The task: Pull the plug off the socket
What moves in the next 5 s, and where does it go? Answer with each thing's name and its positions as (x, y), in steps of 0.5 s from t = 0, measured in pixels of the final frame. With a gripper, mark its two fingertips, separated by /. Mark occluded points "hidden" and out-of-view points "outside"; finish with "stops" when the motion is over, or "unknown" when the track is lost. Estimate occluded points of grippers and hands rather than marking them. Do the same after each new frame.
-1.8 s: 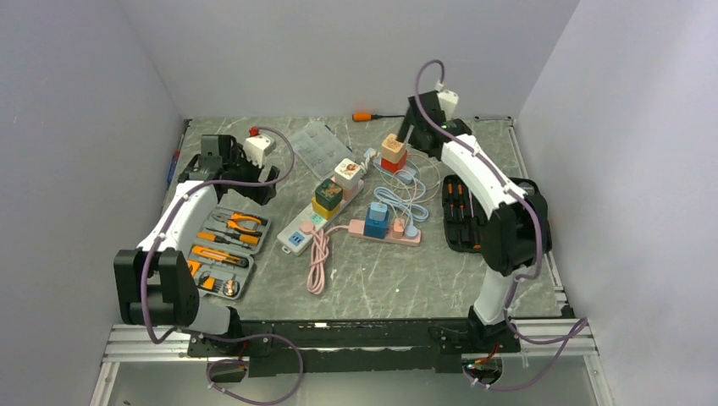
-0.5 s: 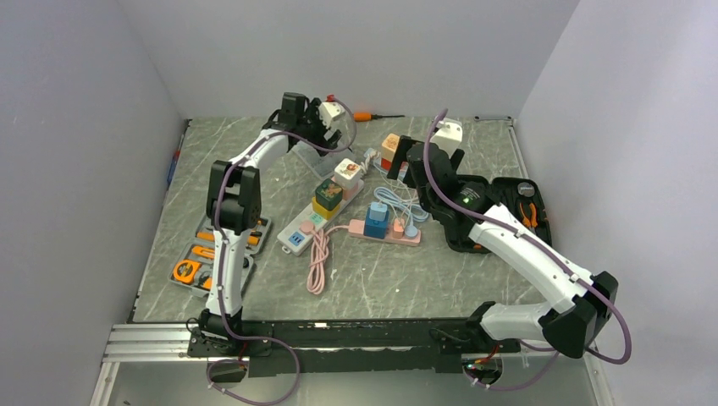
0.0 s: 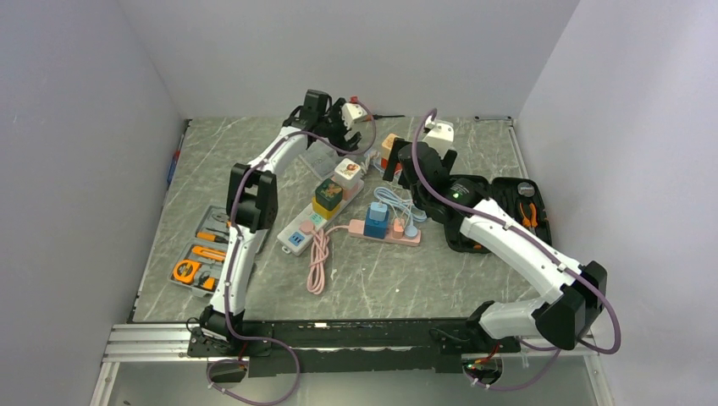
white power strip with cube adapters: (321, 213) (321, 213) (321, 213) (321, 213) (321, 213) (321, 213) (326, 214) (357, 222) stops
pink power strip: (385, 232) (385, 232) (385, 232) (385, 232) (385, 232) (385, 232) (385, 232) (411, 227) stops
blue cube plug adapter: (377, 220) (377, 220) (377, 220) (377, 220) (377, 220) (377, 220) (377, 220) (404, 216) stops
round pink plug: (307, 228) (307, 228) (307, 228) (307, 228) (307, 228) (307, 228) (313, 229) (352, 238) stops
bundled pink cord: (319, 262) (319, 262) (319, 262) (319, 262) (319, 262) (319, 262) (325, 265) (377, 270) stops
coiled light blue cable: (402, 203) (402, 203) (402, 203) (402, 203) (402, 203) (402, 203) (402, 203) (416, 191) stops
robot's left gripper: (347, 125)/(357, 148) (333, 127)/(342, 152) (297, 130)/(309, 153) (278, 161)/(296, 170) (240, 169)/(263, 173) (212, 168)/(238, 171) (207, 171)/(234, 174) (221, 172)/(247, 178) (226, 175)/(252, 181) stops
robot's right gripper: (394, 163)/(428, 171) (391, 159)/(425, 167) (392, 158)/(426, 166) (375, 168)/(409, 173) (286, 191)/(318, 182) (274, 214)/(299, 202) (284, 217)/(308, 206) (316, 219)/(342, 213) (304, 140)/(334, 145) (344, 141)/(369, 150) (325, 143)/(348, 151)

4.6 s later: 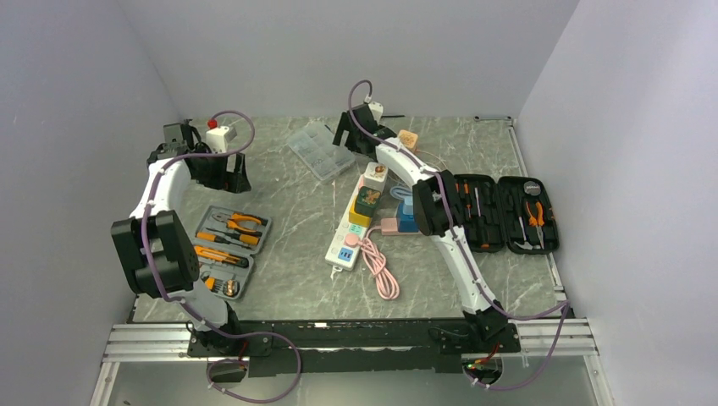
clear plastic organizer box: (321, 149) (312, 152) (304, 155) (295, 158) (287, 161) (278, 164) (267, 166) (236, 167) (231, 165) stops
robot's left gripper: (225, 182)/(250, 188) (226, 178)/(250, 184) (227, 177)/(251, 183) (248, 159)/(270, 168) (300, 145)/(312, 167) (303, 140)/(309, 165) (291, 140)/(296, 165) (253, 141)/(264, 164) (251, 177)/(270, 200) (251, 229)/(270, 255) (267, 226)/(280, 258)
robot's right gripper: (339, 142)/(364, 150) (316, 148)/(339, 154) (274, 178)/(297, 179) (307, 135)/(333, 136) (357, 121)/(386, 126) (379, 129)/(408, 136) (378, 135)/(408, 142) (359, 173)/(390, 176) (343, 244)/(374, 235) (359, 258)/(388, 250) (359, 254)/(376, 250)

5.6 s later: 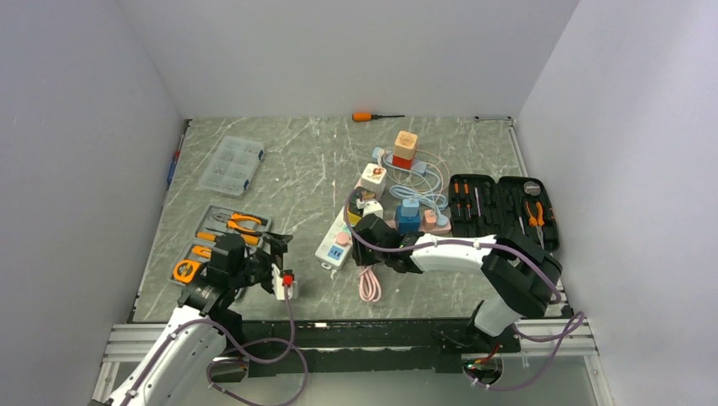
white power strip with cube adapters: (351, 221) (347, 216) (344, 218) (348, 213) (352, 209) stops
round pink plug: (342, 239) (338, 233) (334, 233) (337, 230) (340, 227) (341, 224) hidden hidden hidden hidden hidden
bundled pink cord: (368, 273) (365, 266) (362, 267) (364, 266) (366, 266) (366, 264) stops
robot's left gripper: (292, 237)/(292, 269) (310, 245)/(304, 271) (323, 237)/(320, 260) (322, 227)/(321, 246) (322, 231)/(321, 239) (323, 227)/(321, 236) (323, 225)/(320, 234) (318, 222)/(316, 231) (316, 224)/(312, 232) (318, 226)/(313, 233) (322, 230)/(316, 237)
robot's right gripper: (353, 255)/(362, 253) (348, 247)/(356, 245) (344, 249)/(351, 248) (345, 248)/(352, 247) (342, 252)/(361, 247) (350, 237)/(375, 227) (347, 237)/(370, 224) (346, 232)/(364, 220) (346, 229)/(354, 222) (348, 228)/(355, 223) (352, 227)/(359, 224)

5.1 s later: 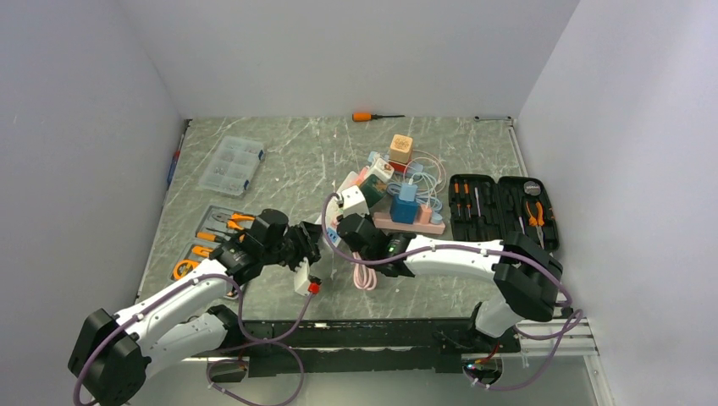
white power strip with cube adapters: (351, 205) (347, 204) (333, 193) (319, 204) stops
pink power strip: (408, 223) (416, 223) (415, 234) (415, 234) (415, 234) (415, 234) (415, 234) (415, 234) (415, 234) (404, 230) (393, 225)
blue cube plug adapter: (405, 204) (412, 204) (406, 221) (406, 222) (406, 222) (406, 222) (406, 222) (407, 223) (407, 223) (396, 219) (385, 215)
bundled pink cord: (365, 260) (368, 265) (366, 295) (366, 295) (366, 295) (366, 295) (366, 295) (366, 295) (366, 295) (360, 296) (355, 297)
coiled light blue cable: (418, 190) (420, 190) (410, 198) (409, 199) (409, 199) (409, 199) (409, 199) (409, 199) (409, 199) (406, 193) (402, 188)
robot's left gripper: (322, 230)/(316, 237) (317, 233)/(311, 240) (300, 216)/(295, 225) (283, 228)/(274, 247) (279, 232)/(267, 261) (317, 215)/(315, 249) (367, 219)/(370, 249) (390, 214)/(402, 237) (400, 218)/(412, 239) (410, 223)/(416, 235) (381, 214)/(392, 225)
robot's right gripper: (352, 227)/(360, 224) (363, 223)/(370, 221) (350, 267)/(362, 261) (335, 270)/(364, 255) (372, 223)/(405, 221) (404, 212)/(438, 216) (427, 210)/(460, 220) (443, 212)/(475, 227) (446, 210)/(475, 226) (442, 217)/(470, 233) (436, 218)/(462, 234)

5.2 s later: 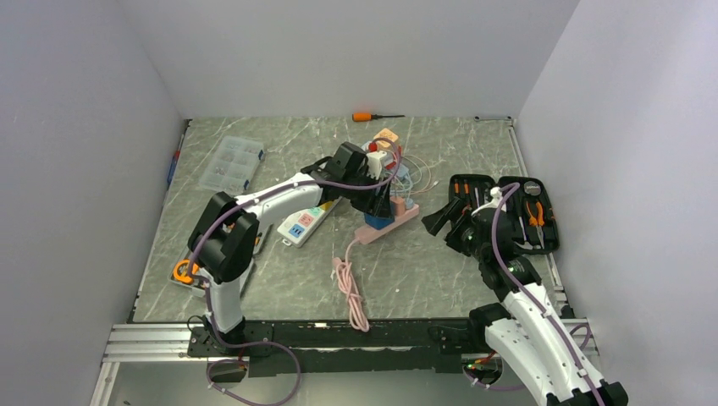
pink power strip: (387, 223) (399, 217) (405, 213) (406, 211) (405, 205) (407, 202) (409, 200) (412, 197) (408, 206) (404, 214) (404, 221)
blue cube plug adapter: (379, 213) (389, 206) (393, 201) (394, 199) (394, 193) (395, 192) (397, 192) (398, 192) (395, 185) (391, 178) (398, 175)
round pink plug: (338, 265) (352, 259) (362, 254) (363, 252) (365, 245) (370, 246) (374, 250) (379, 253) (377, 256) (374, 259) (375, 265)
bundled pink cord: (352, 297) (362, 295) (366, 291) (367, 290) (371, 282) (375, 283) (380, 287) (385, 290) (385, 292) (386, 294) (387, 299)
coiled light blue cable: (401, 185) (401, 183) (402, 182) (402, 182) (400, 181) (399, 180) (399, 178) (398, 177) (392, 183) (386, 190) (383, 193)
robot's left gripper: (378, 210)/(392, 216) (390, 204)/(404, 207) (396, 202)/(410, 203) (396, 200)/(409, 201) (399, 193)/(412, 195) (397, 189)/(411, 191) (393, 191)/(407, 192) (395, 191)/(408, 193) (383, 190)/(395, 191) (383, 183)/(395, 184) (395, 173)/(404, 176)
robot's right gripper: (425, 218)/(448, 233) (395, 217)/(414, 229) (380, 220)/(397, 232) (385, 215)/(397, 224) (378, 209)/(394, 220) (391, 215)/(397, 220) (389, 217)/(395, 222) (392, 218)/(398, 223) (385, 218)/(390, 223) (386, 216)/(402, 228) (394, 217)/(412, 231)

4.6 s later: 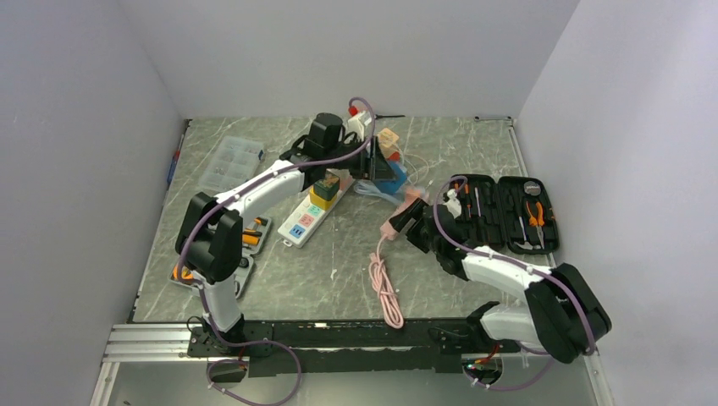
pink power strip: (404, 215) (404, 221) (404, 221) (404, 221) (404, 221) (411, 216) (421, 211) (418, 208) (413, 202) stops
blue cube plug adapter: (390, 177) (392, 183) (343, 247) (338, 249) (354, 240) stops
round pink plug: (374, 259) (375, 265) (375, 265) (375, 265) (375, 265) (386, 268) (405, 272) (414, 273) (412, 267) stops
bundled pink cord: (386, 294) (387, 299) (387, 299) (387, 299) (387, 299) (394, 304) (404, 309) (412, 311) stops
robot's left gripper: (387, 176)/(398, 178) (389, 177)/(399, 182) (337, 240)/(341, 258) (336, 243)/(339, 260) (335, 237)/(342, 263) (325, 226)/(335, 254) (350, 173)/(356, 208) (391, 166)/(388, 201) (399, 170)/(396, 201) (397, 175)/(395, 197) (396, 184)/(395, 197)
robot's right gripper: (391, 219)/(409, 233) (399, 214)/(418, 228) (417, 212)/(437, 228) (414, 221)/(435, 238) (400, 214)/(415, 232) (399, 218)/(402, 222) (418, 210)/(425, 213) (411, 209)/(419, 209) (407, 203)/(416, 203) stops

